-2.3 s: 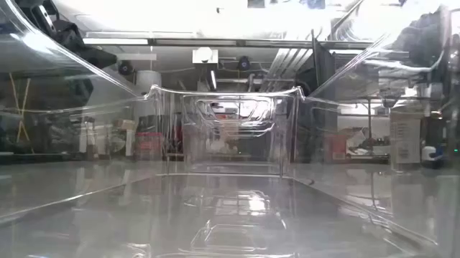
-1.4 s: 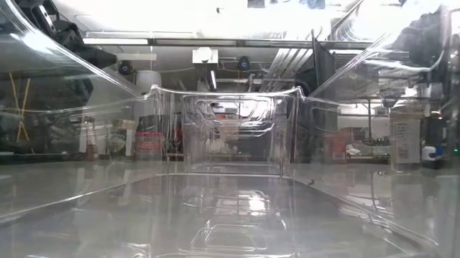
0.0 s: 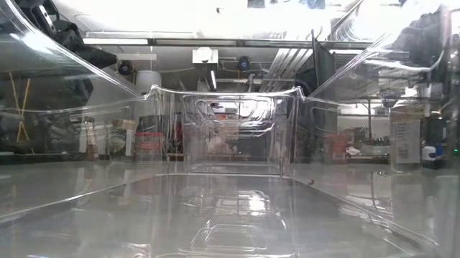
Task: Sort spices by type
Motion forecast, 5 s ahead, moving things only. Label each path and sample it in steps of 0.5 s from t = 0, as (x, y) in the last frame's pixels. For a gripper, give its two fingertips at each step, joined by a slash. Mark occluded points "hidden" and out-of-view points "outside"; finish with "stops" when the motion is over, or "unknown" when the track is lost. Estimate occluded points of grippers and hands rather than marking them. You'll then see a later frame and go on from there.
red spice tin: (336, 147) (336, 147) (336, 147) (336, 147) (336, 147) (336, 147) (336, 147) (336, 147) (336, 147) (338, 146) (306, 107)
robot's right gripper: (354, 74)/(354, 74) (354, 74)/(354, 74) (352, 54)/(352, 54) (327, 50)/(327, 50) (322, 98)/(329, 99) (322, 133)/(344, 132) (322, 139)/(345, 138) (323, 138)/(345, 137) (320, 136)/(343, 136) (326, 151)/(347, 148) (313, 116)/(326, 116)

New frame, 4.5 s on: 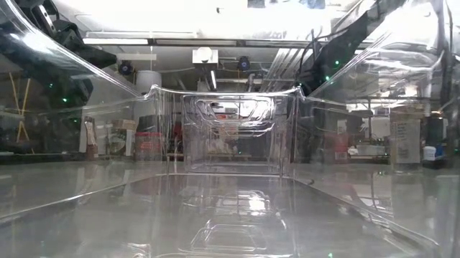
red spice tin: (338, 146) (306, 107) (279, 79) (274, 100) (267, 119) (268, 131) (269, 143) stops
robot's left gripper: (116, 60)/(116, 60) (116, 60)/(116, 60) (116, 60)/(116, 60) (116, 60)/(116, 60) (116, 60)/(116, 60) (116, 60)/(116, 60) (116, 60)/(116, 60) (116, 60)/(116, 60) (121, 44)/(121, 44) (119, 36)/(119, 36) (149, 40)/(149, 40)
robot's right gripper: (326, 151)/(347, 148) (313, 116)/(326, 116) (263, 89)/(276, 95) (262, 114)/(277, 118) (256, 118)/(269, 117) (260, 128)/(274, 127) (256, 128)/(277, 127) (206, 81)/(224, 91) (195, 54)/(209, 68) (208, 47)/(220, 63) (211, 47)/(223, 62)

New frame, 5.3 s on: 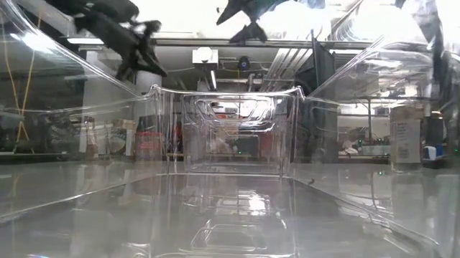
red smoked paprika tin: (149, 145) (149, 145) (149, 145) (146, 145) (139, 145) (138, 145) (138, 145) (138, 145) (142, 145) (142, 145) (139, 138)
robot's left gripper: (169, 78)/(169, 78) (168, 124)/(168, 124) (152, 133)/(152, 133) (161, 132)/(161, 132) (145, 120)/(145, 120) (140, 86)/(140, 85) (137, 110)/(129, 105) (136, 125)/(123, 123) (142, 123)/(130, 124) (149, 131)/(135, 132) (142, 138)/(135, 137)
robot's right gripper: (217, 25)/(228, 42) (230, 12)/(241, 29) (230, 12)/(241, 29) (230, 13)/(241, 29) (230, 14)/(241, 30) (231, 15)/(242, 30) stops

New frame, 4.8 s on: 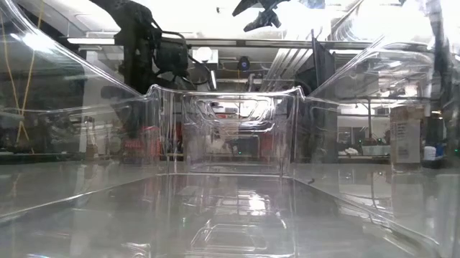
red smoked paprika tin: (142, 145) (134, 128) (217, 85) (235, 109) (241, 139) (243, 145) (243, 145) (243, 145) (244, 145) (247, 145) (248, 145)
robot's left gripper: (146, 138)/(134, 138) (135, 113)/(134, 110) (215, 73)/(223, 65) (230, 109)/(241, 105) (229, 124)/(244, 119) (227, 103)/(240, 97) (220, 122)/(220, 122) (222, 133)/(222, 133) (229, 132)/(229, 132) (239, 130)/(239, 130) (245, 120)/(245, 120)
robot's right gripper: (233, 17)/(243, 32) (238, 11)/(249, 28) outside/(268, 8) outside/(275, 8) stops

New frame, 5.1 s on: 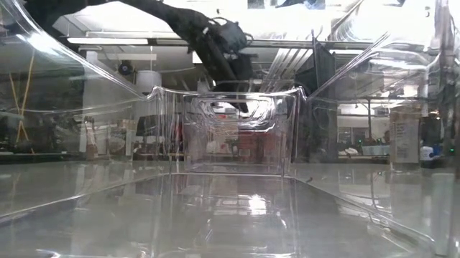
red smoked paprika tin: (248, 145) (248, 145) (248, 145) (248, 145) (248, 145) (249, 145) (249, 145) (250, 145) (251, 145) (259, 146) (254, 146)
large clear plastic bin: (232, 150) (232, 150) (232, 150) (232, 150) (232, 150) (237, 148) (243, 146) (249, 143) (250, 143) (256, 143) (260, 143)
clear plastic bin with handles: (234, 132) (234, 132) (234, 132) (234, 132) (234, 132) (236, 132) (238, 132) (240, 133) (241, 133) (245, 133) (246, 133)
robot's left gripper: (244, 115)/(244, 115) (243, 123)/(243, 123) (246, 116)/(246, 116) (241, 119)/(241, 119) (249, 116)/(249, 116) (246, 139)/(246, 139) (251, 131)/(251, 131) (250, 115)/(250, 115) (226, 134)/(226, 134) (243, 131)/(243, 131) (225, 132)/(225, 132)
robot's right gripper: outside/(273, 6) outside/(273, 6) outside/(273, 6) outside/(276, 8) outside/(276, 9) outside/(275, 9) outside/(271, 11) outside/(270, 10) outside/(270, 10) outside/(270, 9) (257, 1)/(273, 15)

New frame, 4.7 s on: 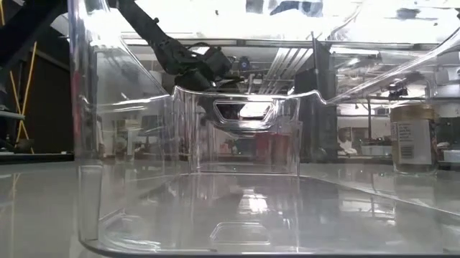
red spice tin: (281, 146) (268, 146) (254, 146) (249, 146) (249, 146) (249, 146) (249, 146) (251, 146) (253, 146) (256, 146) (258, 146)
red smoked paprika tin: (264, 146) (247, 146) (235, 146) (231, 146) (231, 146) (231, 146) (231, 146) (232, 146) (234, 146) (238, 146) (240, 146)
robot's left gripper: (242, 134)/(242, 134) (214, 137)/(214, 137) (208, 119)/(208, 119) (183, 32)/(183, 32) (155, 8)/(155, 8) (158, 12)/(158, 12) stops
robot's right gripper: outside/(270, 9) (253, 11)/(269, 23) (246, 32)/(261, 43) (242, 97)/(250, 101) (248, 128)/(249, 128) (249, 133)/(249, 133) (249, 124)/(249, 124) (213, 120)/(213, 120) (218, 134)/(218, 134) (226, 137)/(226, 137) (225, 124)/(225, 124)

